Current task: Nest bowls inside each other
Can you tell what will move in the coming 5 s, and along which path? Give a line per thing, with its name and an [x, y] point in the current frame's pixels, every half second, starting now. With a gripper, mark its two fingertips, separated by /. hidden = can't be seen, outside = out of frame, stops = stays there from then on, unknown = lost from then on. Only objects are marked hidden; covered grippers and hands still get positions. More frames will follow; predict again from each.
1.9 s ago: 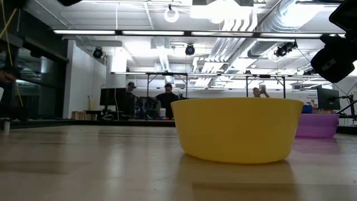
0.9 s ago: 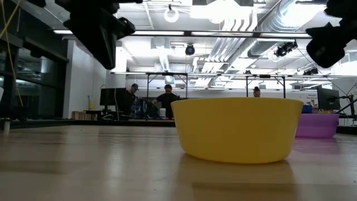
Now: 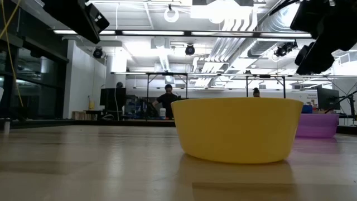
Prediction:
translucent pink bowl: [314, 126] [314, 126] [314, 126] [314, 126] [314, 126] [315, 124] [276, 97] [242, 70] [228, 46] [206, 22] [170, 12]
robot's left gripper: [100, 36]/[99, 35] [96, 40]/[95, 39] [90, 26]/[89, 25] [89, 20]/[88, 19] [89, 20]/[88, 19] [89, 20]/[87, 19] [88, 21]/[87, 20] [85, 19]/[83, 18] [82, 17]/[80, 16] stops
robot's right gripper: [304, 60]/[297, 71] [316, 93]/[311, 99] [319, 112]/[314, 114] [324, 119]/[319, 121] [320, 120]/[317, 121] [309, 116]/[309, 116] [277, 61]/[277, 61] [258, 53]/[258, 53] [258, 26]/[258, 26] outside outside

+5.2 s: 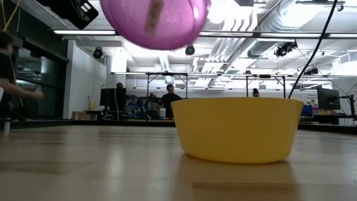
translucent pink bowl: [156, 8] [152, 2] [154, 23] [149, 24] [148, 26] [148, 25] [146, 23] [146, 23] [146, 23] [147, 23] [151, 20]
robot's left gripper: [82, 15]/[81, 14] outside [87, 24]/[85, 22] [95, 14]/[93, 12] [95, 6]/[93, 5] outside outside outside outside outside [101, 4]/outside

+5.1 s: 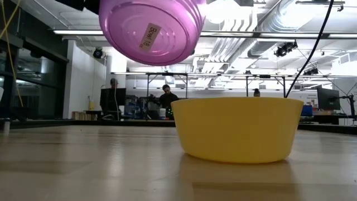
translucent pink bowl: [152, 20] [153, 20] [151, 19] [149, 19] [144, 20] [141, 21] [140, 24] [134, 27] [130, 30] stops
robot's left gripper: [107, 6]/[89, 1] [112, 4]/outside outside [114, 9]/[96, 8] [99, 9]/[97, 9] [97, 8]/[97, 8] [96, 8]/[96, 8] [90, 11]/[90, 11] [85, 10]/[85, 10] stops

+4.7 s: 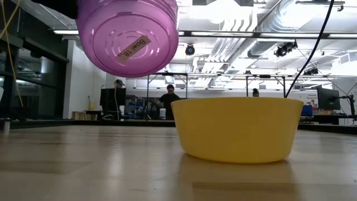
translucent pink bowl: [127, 31] [132, 28] [133, 26] [134, 25] [135, 24] [135, 23] [131, 24] [122, 29] [112, 35] [100, 40] [55, 42]
robot's left gripper: [84, 9]/[84, 9] [89, 11]/[89, 11] [90, 5]/[90, 5] [90, 1]/[90, 1] outside outside [92, 2]/[92, 2] [94, 6]/[94, 6] [91, 10]/[91, 10] [55, 12]/[55, 12] [5, 11]/[5, 11]
robot's right gripper: outside outside/[159, 2] outside outside outside outside outside outside outside outside outside

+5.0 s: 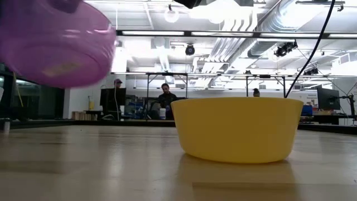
translucent pink bowl: [55, 42] [14, 20] hidden hidden hidden hidden hidden hidden hidden hidden hidden
robot's left gripper: [5, 11]/[5, 11] outside outside outside outside outside outside [2, 42]/outside [55, 55]/[46, 54] [54, 54]/[44, 53] [50, 54]/[39, 52]
robot's right gripper: outside outside outside/[171, 8] outside/[170, 8] outside/[168, 6] outside/[169, 6] [187, 30]/[184, 42] [203, 65]/[202, 73] [218, 84]/[216, 90] [226, 107]/[223, 110] [220, 111]/[218, 114]

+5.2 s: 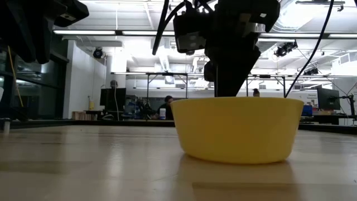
yellow bowl: [237, 129] [237, 130] [223, 127] [180, 56] [171, 52] [168, 57] [167, 57] [166, 57] [165, 55] stops
robot's left gripper: [50, 54]/[39, 52] [50, 54]/[39, 52] [45, 53]/[34, 51] [34, 48]/[20, 44] [43, 2]/outside outside [122, 13]/[113, 8] [136, 14]/[128, 10] [135, 14]/[127, 10] [130, 42]/[121, 39] [130, 26]/[127, 25]
robot's right gripper: [218, 111]/[217, 113] [217, 111]/[217, 111] [208, 104]/[208, 104] [181, 65]/[181, 65] [178, 64]/[178, 64] [175, 66]/[175, 66] [173, 69]/[173, 69] [173, 68]/[173, 68] [171, 65]/[171, 65] [174, 67]/[174, 67] [174, 67]/[174, 67]

